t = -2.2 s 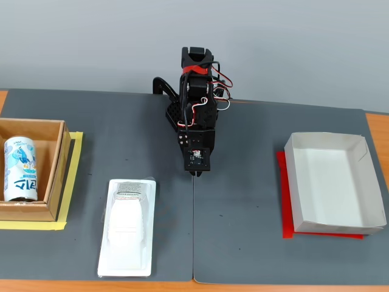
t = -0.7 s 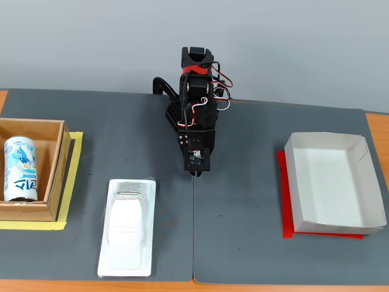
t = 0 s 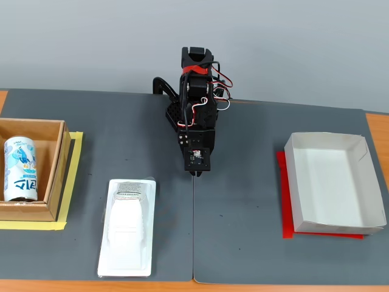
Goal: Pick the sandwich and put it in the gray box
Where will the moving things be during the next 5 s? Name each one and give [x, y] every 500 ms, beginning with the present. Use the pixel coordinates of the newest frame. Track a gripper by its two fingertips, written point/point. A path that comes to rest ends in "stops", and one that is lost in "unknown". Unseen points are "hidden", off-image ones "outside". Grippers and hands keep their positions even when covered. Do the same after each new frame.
gripper: [194, 177]/[194, 177] [194, 177]/[194, 177] [194, 177]/[194, 177] [195, 172]/[195, 172] [190, 179]/[190, 179] [159, 186]/[159, 186] [136, 190]/[136, 190] [131, 193]/[131, 193] [143, 195]/[143, 195] [147, 194]/[147, 194] [142, 194]/[123, 194]

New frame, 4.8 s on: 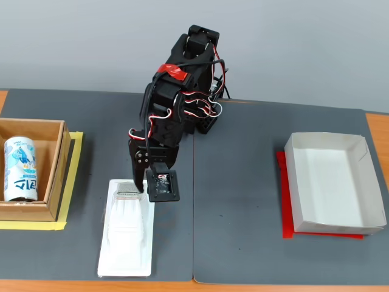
white packaged sandwich: [127, 228] [127, 228] [127, 228] [125, 231] [125, 232] [125, 232] [125, 233] [138, 239] [204, 226] [301, 199] [353, 166]
gripper: [147, 194]/[145, 194] [138, 191]/[106, 190] [138, 195]/[102, 195] [140, 207]/[102, 209] [144, 213]/[107, 216] [140, 219]/[104, 221] [136, 219]/[129, 219] [140, 219]/[133, 219] [201, 216]/[195, 217] [289, 175]/[283, 178] [344, 146]/[341, 151]

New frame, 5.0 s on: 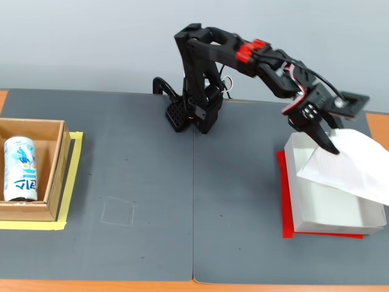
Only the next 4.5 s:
white packaged sandwich: [353, 166] [371, 169] [365, 176] [359, 183] [352, 189] [347, 193] stops
gripper: [344, 146]/[341, 151] [373, 153]/[371, 158] [377, 160]/[376, 165] [363, 162]/[359, 176] [368, 156]/[367, 158] [314, 176]/[314, 176] [215, 178]/[215, 178] [196, 172]/[196, 172] stops

